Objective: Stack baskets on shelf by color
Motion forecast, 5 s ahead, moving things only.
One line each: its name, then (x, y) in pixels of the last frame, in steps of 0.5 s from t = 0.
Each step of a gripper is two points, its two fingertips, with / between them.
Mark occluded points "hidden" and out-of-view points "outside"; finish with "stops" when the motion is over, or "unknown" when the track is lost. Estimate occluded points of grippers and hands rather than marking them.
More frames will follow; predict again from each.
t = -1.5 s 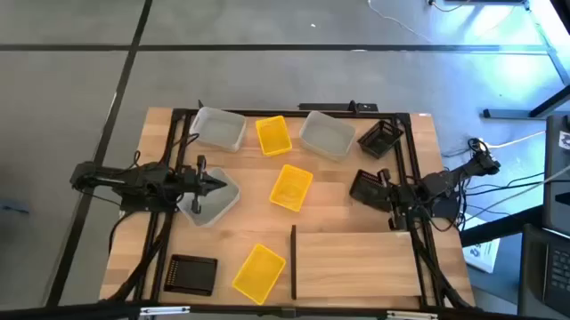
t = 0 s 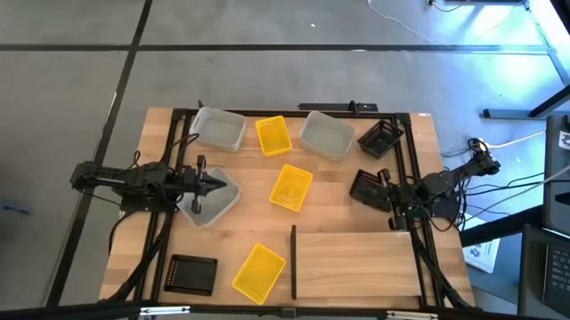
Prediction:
robot's left gripper: (227, 185)/(227, 185) (226, 185)/(226, 185) (227, 185)/(227, 185) (221, 176)/(221, 176) (221, 168)/(221, 168) (214, 187)/(214, 187) (215, 191)/(216, 193) (224, 199)/(227, 202) (231, 200)/(234, 203) stops

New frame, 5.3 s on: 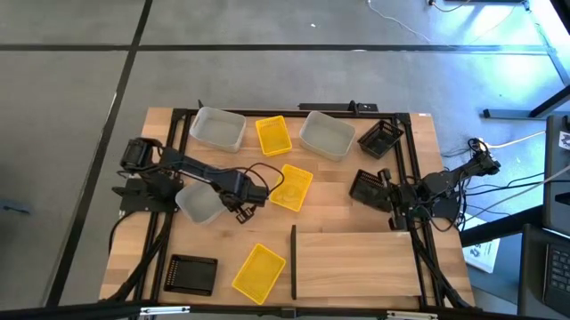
gray plastic basket: (207, 196) (222, 189) (248, 157) (279, 151) (267, 160) (262, 172) (257, 183) (253, 186) (252, 182) (247, 176) (240, 168)
robot's left gripper: (232, 203)/(233, 203) (252, 195)/(252, 195) (271, 169)/(271, 169) (292, 176)/(292, 176) (278, 185)/(278, 185) (267, 200)/(267, 200) (263, 208)/(263, 208) (260, 209)/(260, 209) (260, 204)/(260, 204) (260, 189)/(260, 189) (256, 178)/(256, 178)
robot's right gripper: (363, 204)/(363, 204) (374, 213)/(374, 213) (369, 185)/(369, 185) (365, 176)/(365, 176) (359, 176)/(359, 176) (345, 177)/(345, 174) (324, 186)/(324, 179) (307, 192)/(305, 185) (290, 180)/(289, 173) (288, 174)/(288, 167) (289, 167)/(290, 160)

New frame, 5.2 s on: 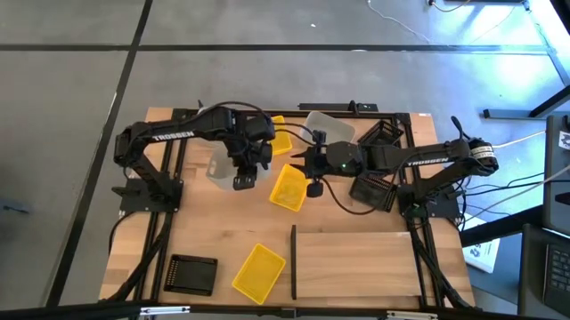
gray plastic basket: (238, 165) (227, 174) (221, 158) (238, 160) (250, 165) (251, 169) (250, 173) (251, 175) (252, 175) stops
robot's left gripper: (256, 181)/(256, 181) (244, 192)/(244, 192) (244, 168)/(244, 168) (256, 181)/(256, 181) (263, 184)/(263, 184) (262, 190)/(262, 190) (262, 196)/(262, 196) (261, 197)/(261, 197) (262, 195)/(262, 195) (266, 192)/(266, 193) (265, 189)/(264, 192)
robot's right gripper: (290, 164)/(291, 157) (291, 158)/(292, 151) (291, 160)/(291, 153) (287, 159)/(287, 152) (279, 162)/(279, 155) (273, 160)/(274, 153) stops

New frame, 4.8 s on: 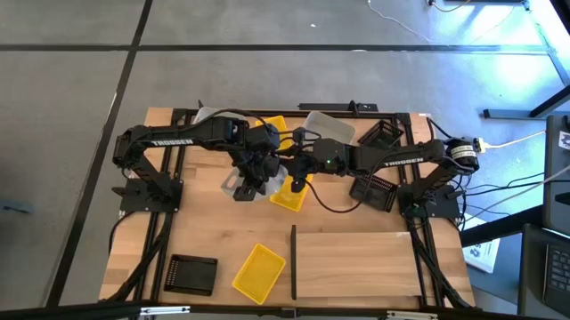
gray plastic basket: (255, 177) (255, 179) (256, 182) (257, 188) (260, 197) (261, 204) (262, 203) (264, 194) (270, 178) (301, 161) (324, 174)
robot's left gripper: (267, 188)/(266, 192) (262, 189)/(261, 193) (247, 188)/(247, 191) (241, 166)/(243, 170) (249, 162)/(250, 166) (254, 160)/(254, 163) (245, 141)/(247, 144) (228, 119)/(230, 123) (221, 118)/(224, 122) stops
robot's right gripper: (271, 160)/(271, 156) (271, 159)/(271, 156) (272, 159)/(271, 156) (271, 159)/(271, 156) (268, 171)/(267, 168) (267, 177)/(266, 174) (271, 173)/(271, 170) (275, 169)/(275, 167) (288, 157)/(288, 154) (333, 142)/(334, 140) (361, 155)/(363, 153)

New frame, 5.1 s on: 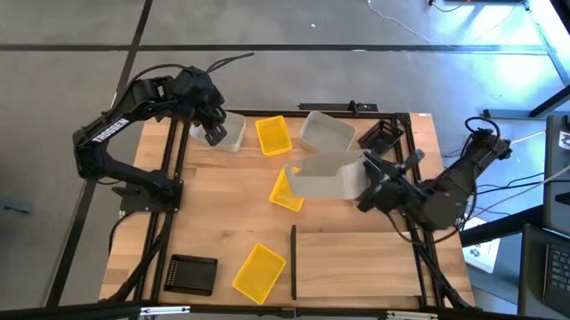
gray plastic basket: (327, 176) (335, 204) (337, 200) (338, 196) (355, 203) (357, 200) (354, 206) (350, 212) (346, 218) (348, 222) (346, 229)
robot's left gripper: (223, 117)/(225, 121) (223, 117)/(226, 120) (223, 117)/(226, 120) (223, 117)/(226, 120) (223, 117)/(226, 120) (232, 118)/(235, 121) (236, 122)/(239, 125) stops
robot's right gripper: (363, 158)/(365, 155) (367, 181)/(369, 178) (361, 192)/(363, 189) (362, 168)/(363, 165) (370, 173)/(371, 171) (373, 174)/(373, 171) (368, 178)/(368, 175) (365, 189)/(366, 186) (364, 202)/(364, 199) (365, 206)/(365, 203) (369, 219)/(369, 216)

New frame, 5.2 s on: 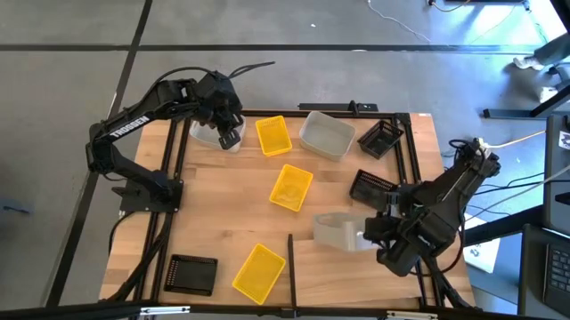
gray plastic basket: (346, 232) (342, 233) (352, 236) (369, 241) (379, 244) (383, 246) (388, 249) (391, 252) stops
robot's left gripper: (237, 121)/(239, 125) (237, 121)/(239, 125) (237, 121)/(239, 125) (237, 121)/(238, 125) (237, 121)/(238, 125) (242, 131)/(243, 135) (243, 131)/(244, 135) (243, 131)/(244, 135) (243, 131)/(244, 135) (246, 136)/(247, 140) (247, 138)/(247, 142)
robot's right gripper: (371, 227)/(371, 224) (368, 243)/(368, 240) (369, 262)/(368, 260) (381, 274)/(381, 274) (408, 288)/(408, 288) (412, 288)/(411, 286) (411, 288)/(410, 288) (412, 294)/(410, 288) (402, 278)/(400, 273) (351, 251)/(352, 249) (347, 261)/(347, 261)

